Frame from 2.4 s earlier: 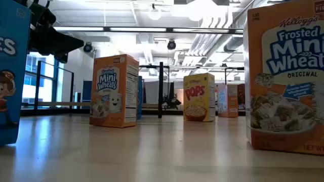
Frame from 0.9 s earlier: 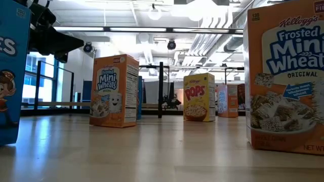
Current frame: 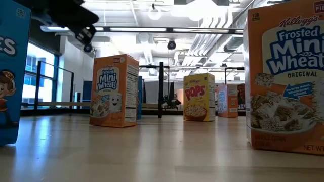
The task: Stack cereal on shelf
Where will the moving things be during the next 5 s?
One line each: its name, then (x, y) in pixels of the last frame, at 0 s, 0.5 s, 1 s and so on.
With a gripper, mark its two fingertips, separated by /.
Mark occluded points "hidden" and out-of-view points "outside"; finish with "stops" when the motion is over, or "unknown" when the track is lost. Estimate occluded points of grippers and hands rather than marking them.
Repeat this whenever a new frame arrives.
orange Frosted Mini Wheats box: (114, 91) (114, 91) (114, 91) (115, 92) (116, 92) (117, 92) (117, 92) (117, 92) (115, 89) (105, 74) (96, 60)
robot's left gripper: (98, 18)/(98, 18) (117, 33)/(109, 21) (128, 59)/(115, 50) (125, 67)/(113, 62) (129, 64)/(116, 59) (128, 56)/(118, 47) (126, 55)/(114, 43) (126, 74)/(111, 68) (120, 77)/(107, 74) (107, 60)/(98, 56) (97, 52)/(92, 51)

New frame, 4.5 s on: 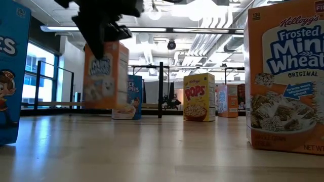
orange Frosted Mini Wheats box: (106, 76) (96, 59) (96, 75) (90, 84) (93, 85) (98, 85) (97, 87) stops
robot's left gripper: (109, 63)/(99, 58) (97, 51)/(92, 49) (95, 70)/(92, 70) (92, 77)/(90, 77) (95, 76)/(94, 77) (98, 77)/(97, 78) (96, 84)/(96, 85) (92, 82)/(91, 84) (95, 63)/(95, 65) (98, 70)/(99, 70) (91, 79)/(91, 79)

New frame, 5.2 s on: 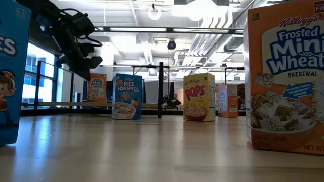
yellow Corn Pops box: (199, 97) (199, 97) (199, 97) (199, 97) (199, 97) (199, 97) (199, 97) (199, 97) (199, 97) (195, 90) (170, 44)
robot's left gripper: (89, 80)/(89, 80) (90, 81)/(90, 81) (96, 74)/(96, 74) (116, 55)/(116, 55) (116, 38)/(116, 38) (116, 42)/(116, 42) (116, 43)/(116, 43) (116, 43)/(116, 43) (116, 43)/(116, 43) (116, 40)/(116, 40) (113, 46)/(113, 46)
robot's right gripper: (247, 58)/(247, 58) (247, 58)/(247, 58) (247, 58)/(247, 58) (247, 58)/(247, 58) (250, 44)/(250, 44) (239, 46)/(239, 49) (204, 63)/(212, 73) (187, 86)/(198, 89) (188, 97)/(197, 99) (188, 93)/(193, 95) (168, 36)/(170, 41)

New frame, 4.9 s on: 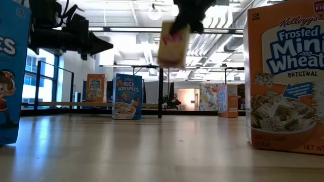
yellow Corn Pops box: (174, 44) (150, 45) (134, 67) (131, 81) (128, 85) (128, 86) (128, 86) (127, 86) (125, 86) (121, 87) (121, 87)
robot's left gripper: (113, 46)/(113, 46) (113, 46)/(113, 46) (113, 48)/(113, 48) (114, 47)/(114, 47) (114, 48)/(114, 48) (114, 48)/(114, 48) (129, 60)/(129, 60) (145, 72)/(145, 72) (138, 78)/(138, 78) (132, 78)/(132, 78) (125, 83)/(125, 83)
robot's right gripper: (170, 42)/(173, 47) (146, 43)/(148, 46) (134, 70)/(135, 71) (129, 81)/(130, 83) (125, 79)/(128, 79) (146, 52)/(146, 53) (154, 56)/(154, 56) (181, 50)/(181, 50) (185, 52)/(185, 52) stops

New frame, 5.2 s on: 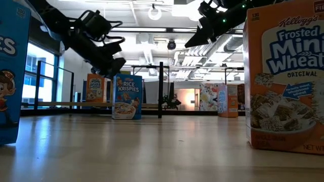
robot's left gripper: (125, 82)/(125, 82) (123, 86)/(123, 86) (119, 88)/(119, 88) (128, 85)/(128, 85) (126, 88)/(126, 88) (118, 90)/(118, 90) (115, 92)/(115, 92) (119, 89)/(119, 89) (120, 87)/(120, 87) (123, 59)/(123, 59) (121, 59)/(123, 53)

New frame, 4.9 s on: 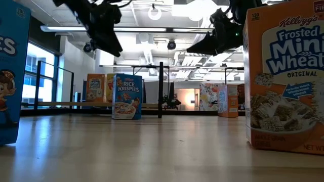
blue Rice Krispies box: (127, 97) (127, 97) (127, 97) (129, 92) (135, 76) (138, 76) (139, 85) stops
robot's left gripper: (120, 57)/(122, 52) (123, 74)/(127, 69) (122, 82)/(126, 78) (124, 81)/(125, 79) (128, 59)/(127, 57) (135, 65)/(134, 66) (136, 73)/(135, 74) stops

